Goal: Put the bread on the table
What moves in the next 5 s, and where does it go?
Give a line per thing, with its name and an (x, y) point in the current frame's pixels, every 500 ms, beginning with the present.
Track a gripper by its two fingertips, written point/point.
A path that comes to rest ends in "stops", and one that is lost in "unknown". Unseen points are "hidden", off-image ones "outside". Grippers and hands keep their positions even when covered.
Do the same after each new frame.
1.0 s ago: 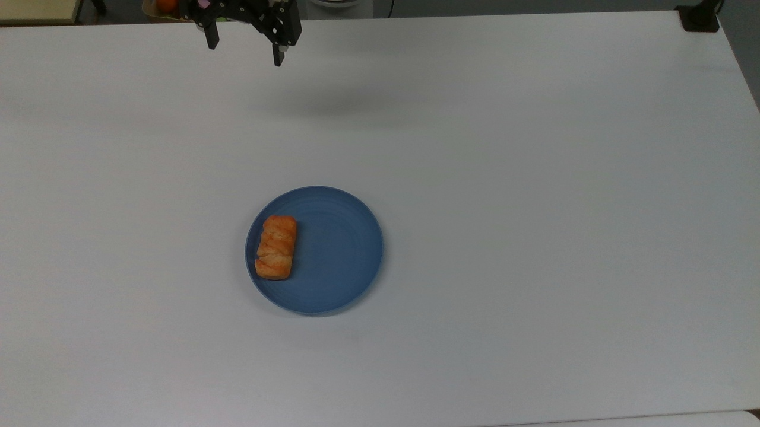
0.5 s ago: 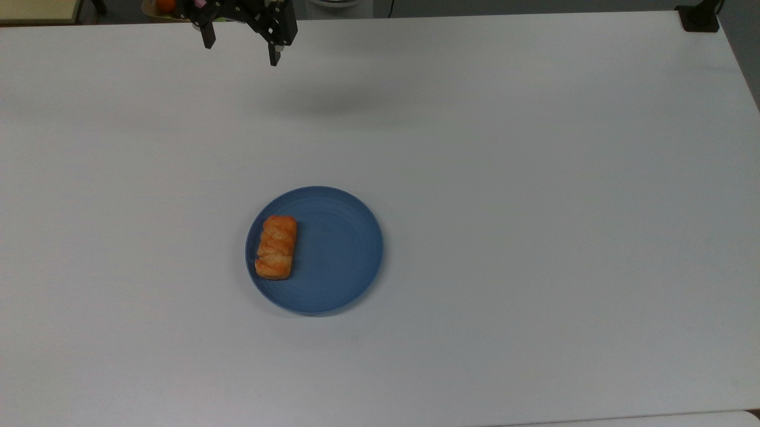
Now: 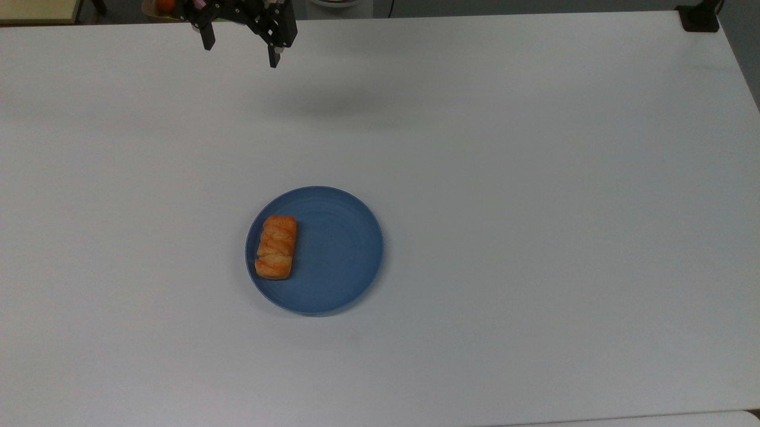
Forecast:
golden brown bread: (277, 247) (277, 247) (277, 247) (277, 247) (278, 248) (274, 246) (258, 203) (261, 115) (287, 44) (322, 65) (324, 89)
black robot gripper: (208, 50)/(273, 66) (210, 124)/(274, 143) (216, 209)/(277, 226) (235, 236)/(290, 250) (260, 245)/(297, 254) (269, 243)/(282, 248) (253, 194)/(267, 200) (256, 104)/(270, 108) (279, 30)/(293, 36) (314, 56)/(327, 60) (318, 84)/(330, 87)

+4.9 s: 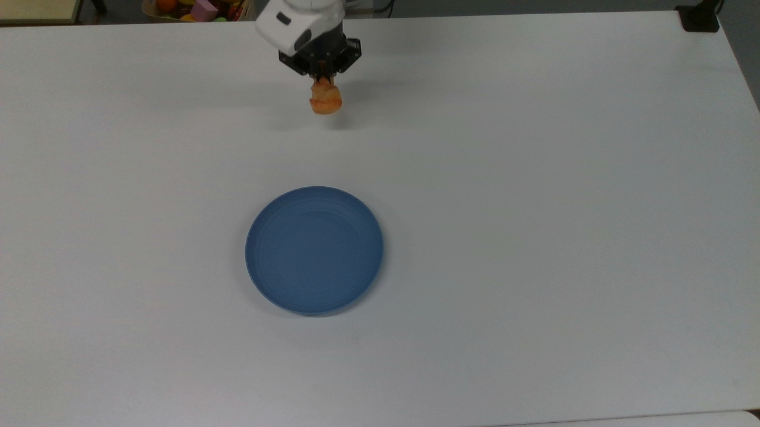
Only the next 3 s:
golden brown bread: (324, 87) (322, 100) (312, 102) (313, 98) stops
black robot gripper: (318, 81)/(330, 84) (317, 97)/(330, 101) (298, 99)/(343, 106) (296, 98)/(349, 106) (296, 97)/(349, 106) (268, 95)/(326, 107) (203, 76)/(269, 95)

